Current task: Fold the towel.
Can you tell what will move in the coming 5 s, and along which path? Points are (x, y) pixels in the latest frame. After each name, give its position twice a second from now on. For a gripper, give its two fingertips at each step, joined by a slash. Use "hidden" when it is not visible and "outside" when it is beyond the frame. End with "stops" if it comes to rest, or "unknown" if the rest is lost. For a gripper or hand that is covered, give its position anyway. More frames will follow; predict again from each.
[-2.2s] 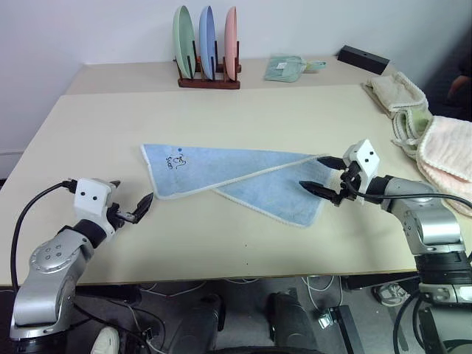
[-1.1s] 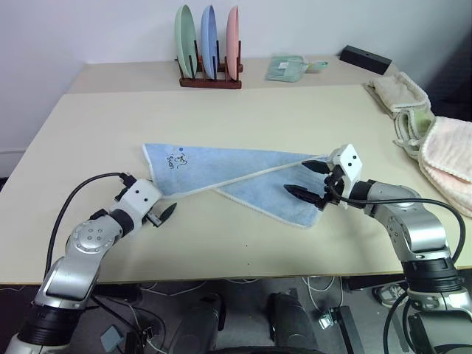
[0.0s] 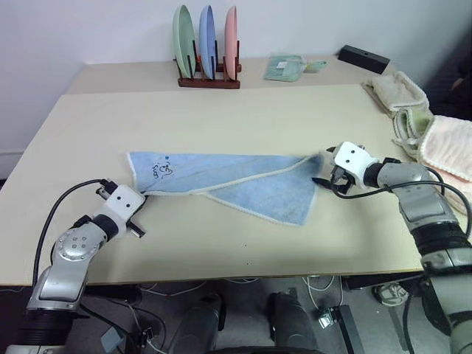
light blue towel: (230, 183) (222, 164) (216, 140) (212, 138) (218, 189) (219, 186) (217, 185) (217, 183) (218, 183) (219, 182) (240, 180)
left gripper: (145, 194)/(147, 196) (131, 176)/(133, 178) (112, 153)/(115, 156) (100, 156)/(103, 159) (111, 208)/(114, 212) (119, 190)/(123, 194) (109, 181)/(123, 185) (88, 173)/(109, 174) (144, 179)/(163, 186) (228, 191)/(242, 208) (227, 196)/(241, 212)
right gripper: (327, 150)/(312, 178) (320, 132)/(310, 153) (321, 116)/(316, 127) (324, 125)/(324, 129) (323, 179)/(323, 183) (308, 160)/(307, 164) (307, 149)/(301, 162) (330, 139)/(312, 160) (325, 161)/(310, 171) (306, 193)/(303, 186) (332, 175)/(330, 168)

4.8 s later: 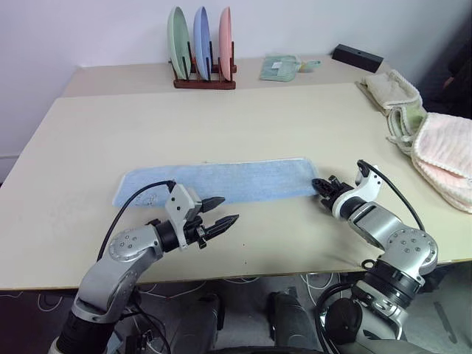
light blue towel: (219, 182) (271, 177) (258, 181) (252, 183) (246, 184) (247, 184) (249, 184) (245, 184) (244, 184) (246, 183) (228, 179)
left gripper: (225, 198)/(239, 215) (231, 192)/(245, 208) (229, 191)/(243, 206) (220, 194)/(235, 207) (210, 197)/(226, 208) (198, 194)/(209, 195) (194, 184)/(197, 176) (143, 173)/(144, 166) (171, 173)/(176, 164) (183, 200)/(187, 192) (165, 181)/(167, 176)
right gripper: (316, 189)/(313, 181) (356, 153)/(355, 149) (317, 158)/(315, 156) (299, 170)/(298, 168) (282, 182)/(280, 180) (272, 172)/(266, 186) (260, 159)/(249, 195) (261, 159)/(249, 195) (265, 157)/(251, 192) (266, 161)/(253, 195) (266, 163)/(253, 197)

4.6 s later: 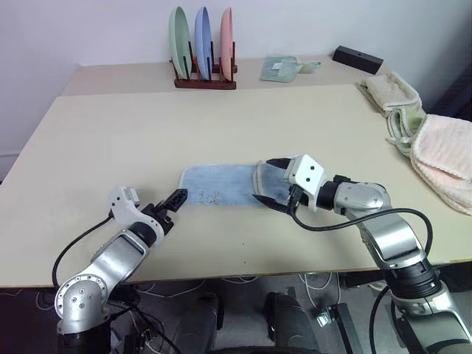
light blue towel: (246, 183) (223, 178) (197, 173) (212, 175) (226, 177) (231, 178) (225, 179) (223, 179) (234, 167) (246, 152) (371, 131)
left gripper: (183, 196)/(186, 190) (160, 178)/(162, 173) (139, 156)/(141, 152) (166, 161)/(174, 160) (193, 166)/(208, 168) (192, 153)/(195, 154) (206, 176)/(208, 178) (167, 177)/(170, 178) (175, 186)/(178, 187) (186, 188)/(189, 190) (200, 185)/(202, 187)
right gripper: (266, 161)/(253, 195) (266, 164)/(253, 197) (265, 166)/(252, 199) (269, 167)/(256, 197) (273, 167)/(260, 194) (257, 152)/(257, 155) (239, 180)/(237, 183) (270, 161)/(247, 175) (267, 158)/(254, 163) (264, 149)/(261, 146) (374, 136)/(375, 131)

